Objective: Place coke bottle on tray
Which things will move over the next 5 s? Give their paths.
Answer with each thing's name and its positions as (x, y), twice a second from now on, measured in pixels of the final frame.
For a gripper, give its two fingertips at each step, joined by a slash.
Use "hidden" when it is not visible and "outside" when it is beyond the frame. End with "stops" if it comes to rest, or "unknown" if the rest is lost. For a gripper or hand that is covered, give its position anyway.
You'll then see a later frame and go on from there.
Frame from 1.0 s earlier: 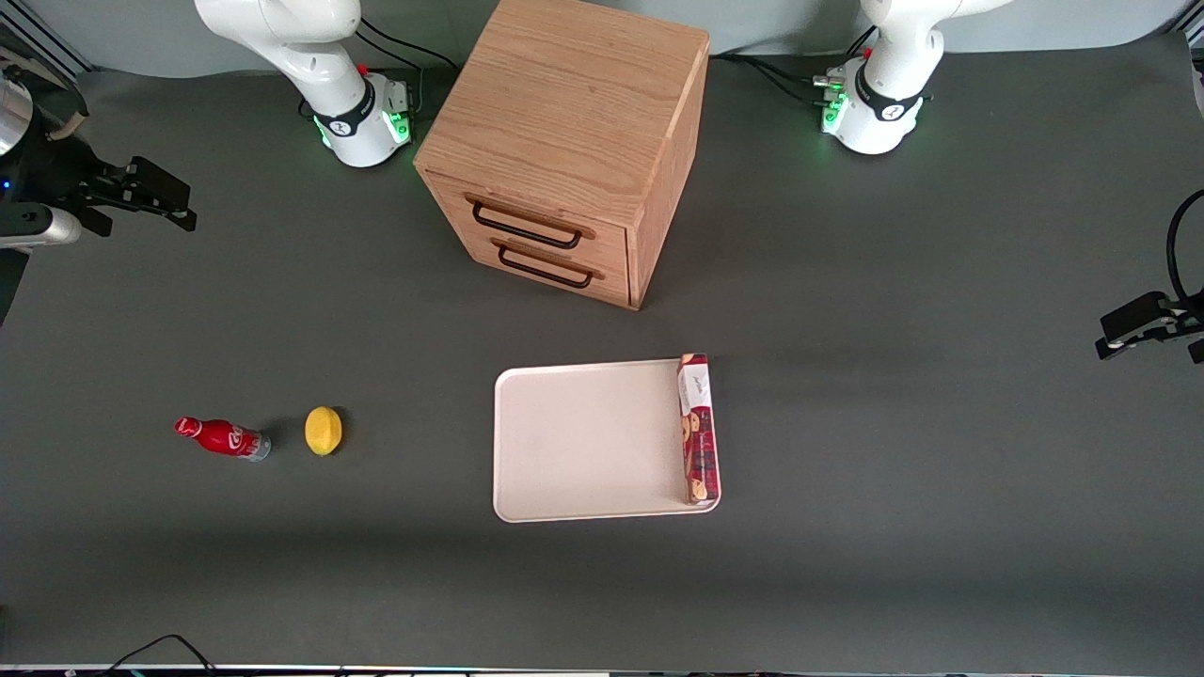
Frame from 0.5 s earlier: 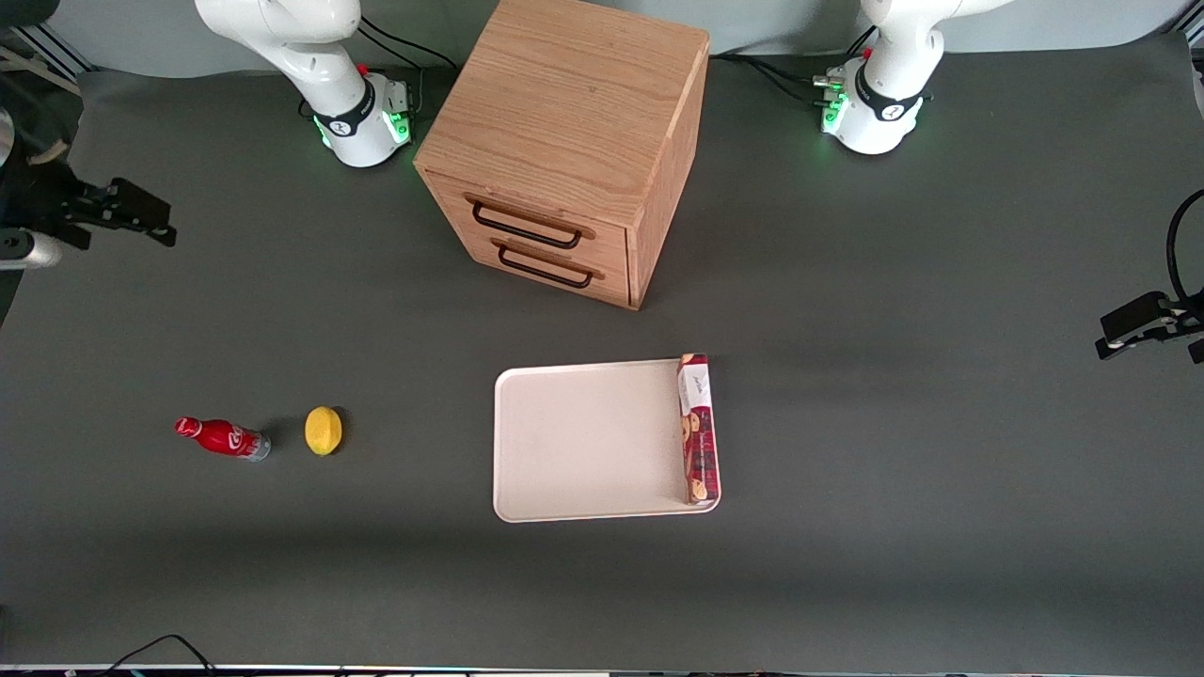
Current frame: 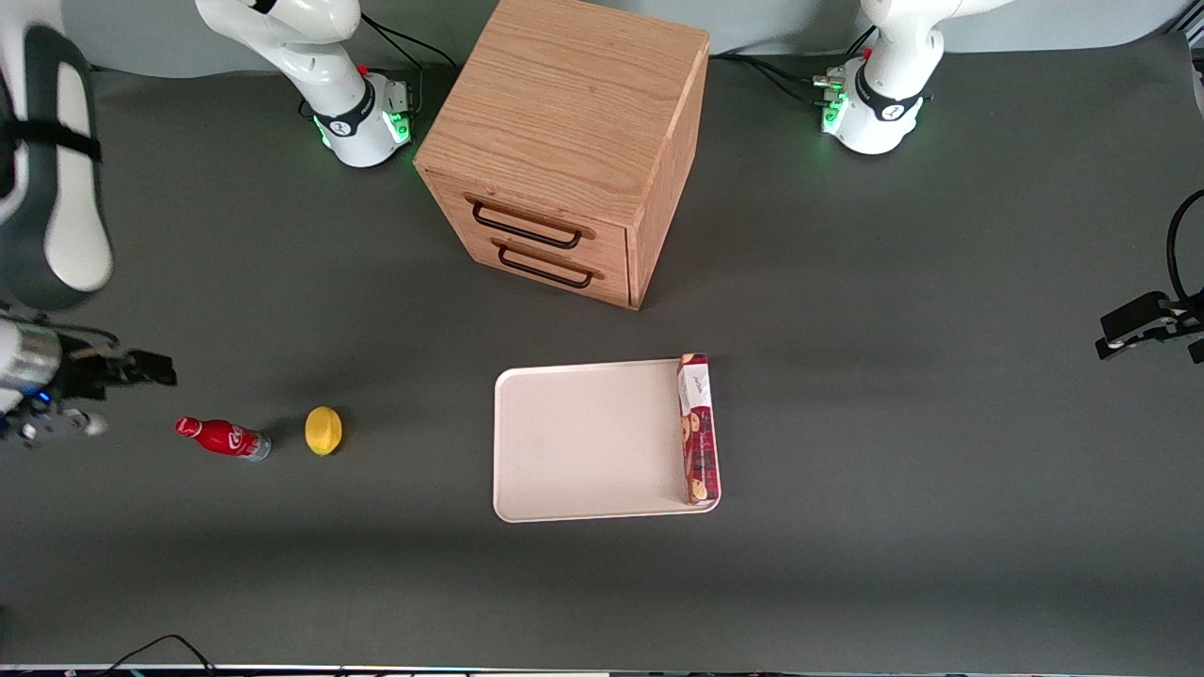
red coke bottle: (226, 440) (226, 440) (227, 438) (225, 423) (294, 394) (381, 370) (446, 387) (511, 404) (532, 410) stops
gripper: (102, 387)/(168, 374) (171, 439)/(226, 425) (193, 429)/(229, 420) (195, 419)/(216, 413) (175, 362)/(200, 353) (383, 351)/(408, 351) (502, 396)/(522, 401) (511, 398)/(534, 403) (430, 381)/(493, 390) (144, 253)/(227, 250) (126, 257)/(199, 259)

